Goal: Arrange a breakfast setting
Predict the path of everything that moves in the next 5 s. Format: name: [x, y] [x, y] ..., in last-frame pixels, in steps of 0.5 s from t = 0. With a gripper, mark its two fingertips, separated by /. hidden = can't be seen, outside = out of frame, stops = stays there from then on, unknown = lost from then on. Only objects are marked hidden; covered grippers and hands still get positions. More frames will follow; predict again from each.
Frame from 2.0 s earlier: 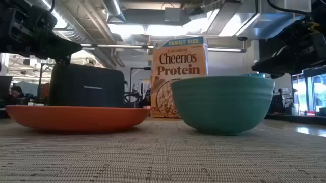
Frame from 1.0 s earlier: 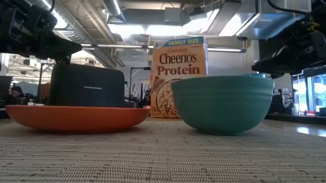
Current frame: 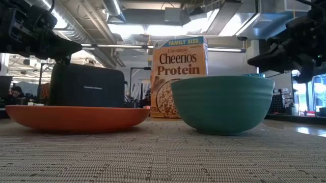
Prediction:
Cheerios cereal box: [179, 78] [179, 78] [179, 78] [179, 78] [179, 78] [179, 78] [179, 78] [179, 78] [178, 77] [176, 55] [173, 32]
robot's left gripper: [81, 47]/[81, 47] [80, 5]/[80, 5] [99, 15]/[98, 12] [124, 22]/[127, 12] [150, 23]/[154, 15] [150, 42]/[154, 37] [149, 43]/[152, 40] [153, 62]/[154, 58] [160, 67]/[158, 65] [161, 63]/[162, 59] [152, 34]/[151, 24]
robot's right gripper: [247, 63]/[247, 63] outside outside [242, 11]/[242, 18] [219, 25]/[226, 34] [216, 27]/[220, 36] [206, 32]/[211, 40] [202, 51]/[207, 55] [191, 61]/[194, 65] [190, 57]/[190, 57] [193, 18]/[193, 18]

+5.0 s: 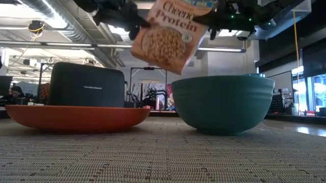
Cheerios cereal box: [173, 32] [171, 15] [166, 11] [154, 7] [150, 18] [147, 28] [150, 35] [158, 34] [164, 33] [166, 33] [170, 32]
robot's left gripper: [152, 34]/[151, 24] [160, 21]/[159, 12] [154, 15]/[153, 11] [139, 1]/outside [115, 1]/outside [125, 16]/[118, 19] [138, 30]/[130, 34] [143, 25]/[136, 29] [148, 21]/[141, 27] [149, 20]/[142, 26] [155, 14]/[148, 21]
robot's right gripper: [193, 18]/[193, 18] outside outside/[190, 2] outside outside/[233, 13] [240, 7]/[246, 22] [242, 8]/[249, 22] stops

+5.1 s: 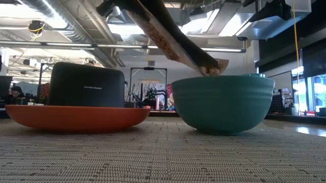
Cheerios cereal box: [171, 32] [171, 33] [171, 33] [171, 34] [170, 34] [168, 34] [166, 34] [164, 34] [168, 34] [172, 29] [172, 8]
robot's left gripper: [155, 14]/[149, 20] [159, 15]/[152, 21] [158, 15]/[152, 21] [156, 17]/[150, 23] [155, 17]/[148, 23] [153, 18]/[147, 24] [153, 17]/[147, 23] [149, 22]/[142, 28] [141, 29]/[133, 32] [141, 27]/[134, 28] [154, 7]/[151, 4]
robot's right gripper: [243, 7]/[249, 21] [243, 7]/[249, 21] [243, 7]/[249, 21] [243, 7]/[249, 21] [243, 7]/[249, 21] [243, 7]/[249, 21] [243, 7]/[249, 21] [243, 7]/[249, 21] [243, 7]/[249, 21] outside/[241, 11] outside

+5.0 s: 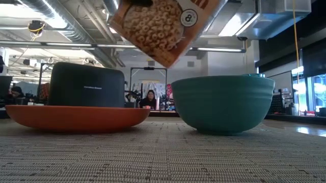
Cheerios cereal box: [172, 8] [178, 4] [183, 1] [172, 12] [170, 24] [169, 48] [169, 73] [174, 79] stops
robot's left gripper: [154, 7]/[151, 4] outside outside [160, 22]/[160, 19] [154, 36]/[155, 31] [149, 34]/[150, 26] [146, 39]/[148, 32] [146, 41]/[149, 34] [141, 27]/[144, 20] [135, 21]/[139, 13] [128, 27]/[134, 18]
robot's right gripper: outside outside outside outside [184, 15]/[184, 15] [180, 32]/[180, 32] [181, 60]/[181, 60] [186, 66]/[186, 67] [188, 63]/[188, 67] [192, 42]/[192, 48] [202, 19]/[205, 28]

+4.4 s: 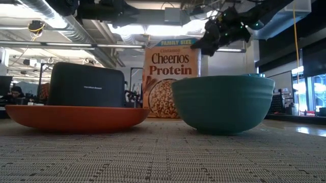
bagel half: hidden hidden hidden hidden hidden hidden hidden [97, 51] [94, 55] [84, 66] [55, 94]
robot's left gripper: [137, 20]/[140, 11] [129, 24]/[135, 14] [104, 45]/[114, 39] [89, 60]/[96, 59] [87, 67]/[91, 66] [87, 67]/[89, 67] [89, 62]/[90, 62] [95, 33]/[96, 32] [99, 19]/[99, 17] [89, 54]/[89, 51] [74, 73]/[73, 70]
robot's right gripper: [190, 47]/[191, 53] [199, 24]/[202, 32] [209, 12]/[212, 24] [207, 9]/[208, 22] [207, 9]/[208, 23] [207, 9]/[208, 23] [207, 9]/[208, 22] [207, 9]/[208, 22] [211, 2]/[211, 17] outside/[214, 12] outside/[214, 13]

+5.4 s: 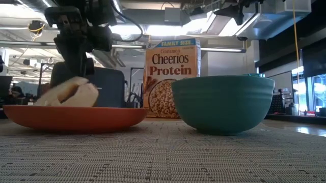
robot's left gripper: [81, 81]/[78, 74] [84, 60]/[82, 49] outside outside outside outside outside outside outside outside outside
robot's right gripper: outside/[214, 13] [215, 4]/[216, 19] [224, 8]/[225, 23] [226, 9]/[226, 23] [222, 10]/[224, 23] [222, 10]/[224, 23] [221, 10]/[224, 23] [218, 4]/[221, 18] [214, 2]/[219, 17] [210, 3]/[215, 18] outside/[213, 16]

